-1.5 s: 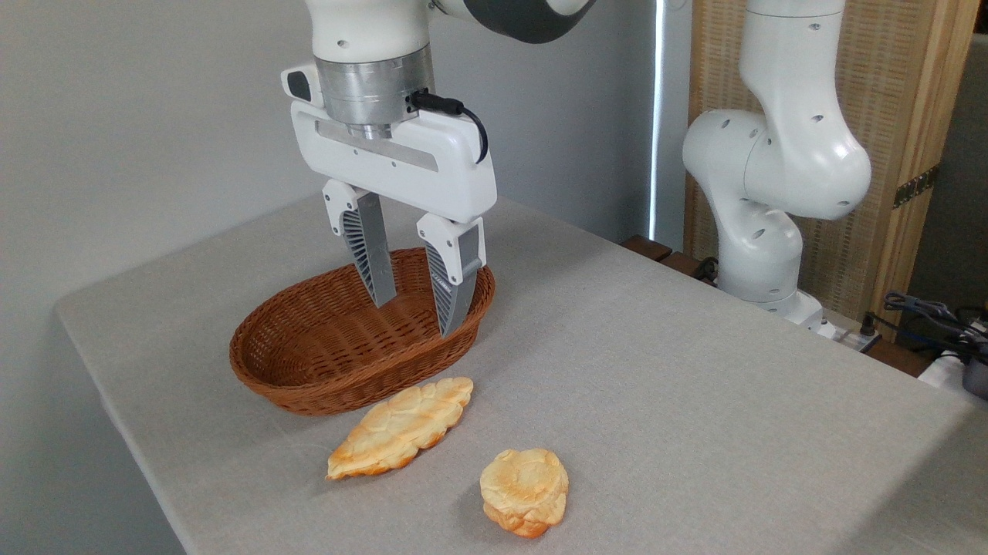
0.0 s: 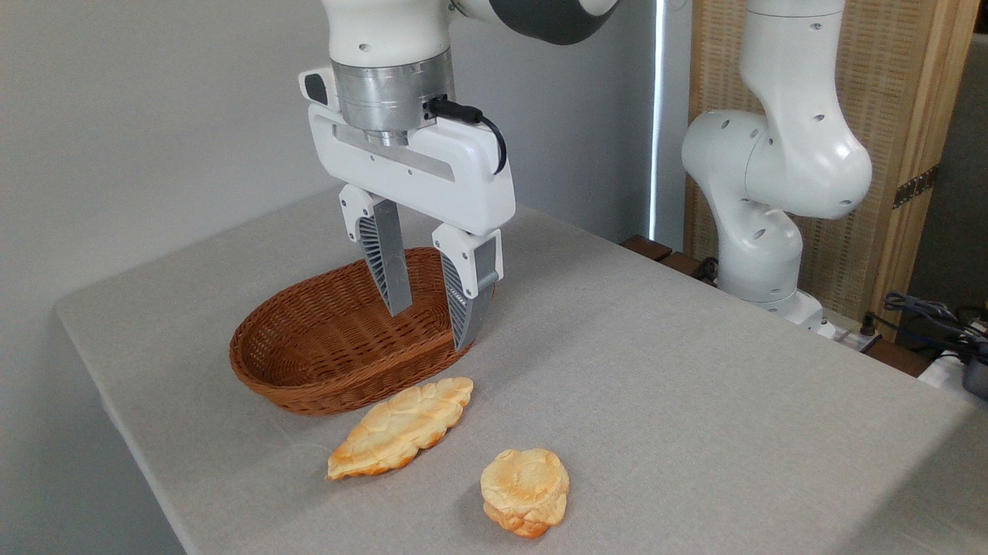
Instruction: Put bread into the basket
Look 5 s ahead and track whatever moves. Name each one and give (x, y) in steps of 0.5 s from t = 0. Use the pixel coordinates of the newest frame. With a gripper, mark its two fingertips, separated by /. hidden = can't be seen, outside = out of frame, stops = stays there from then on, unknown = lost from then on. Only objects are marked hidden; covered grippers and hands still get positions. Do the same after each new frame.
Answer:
round bread roll: (525, 492) (525, 492) (525, 492) (528, 493) (550, 498) (548, 496) (526, 478) (474, 437) (396, 344) (354, 300) (346, 312)
robot gripper: (400, 311)/(465, 345) (409, 328)/(468, 367) (454, 379)/(497, 427) (482, 441)/(520, 496) (517, 458)/(556, 518) (522, 467)/(550, 509) (505, 455)/(525, 486) (454, 412)/(472, 442) (377, 322)/(395, 347) (341, 278)/(366, 303) (342, 286)/(379, 314)

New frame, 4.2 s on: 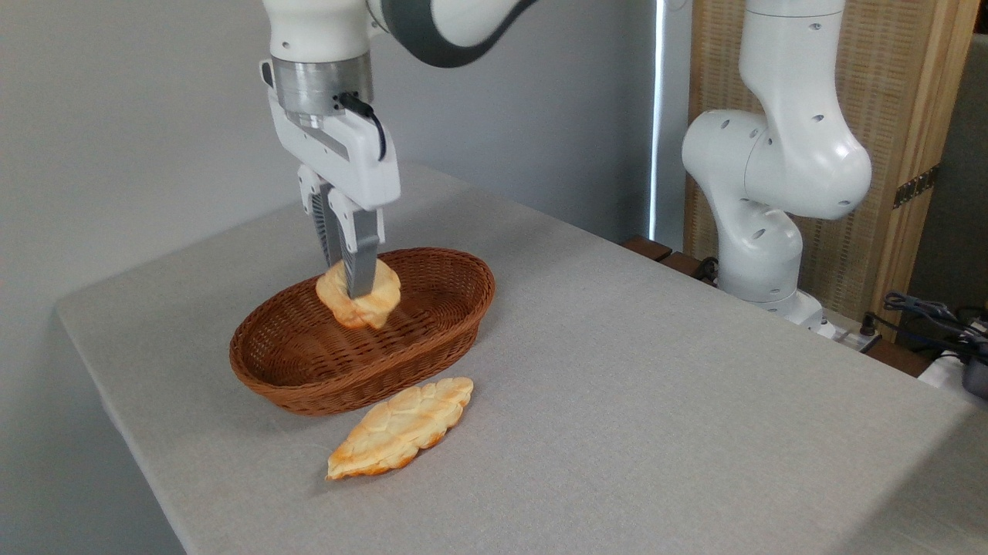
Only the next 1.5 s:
round bread roll: (358, 293) (350, 305) (343, 317) (338, 324)
robot gripper: (340, 273)/(358, 296) (341, 281)/(371, 307) (343, 289)/(384, 319) (344, 294)/(392, 325)

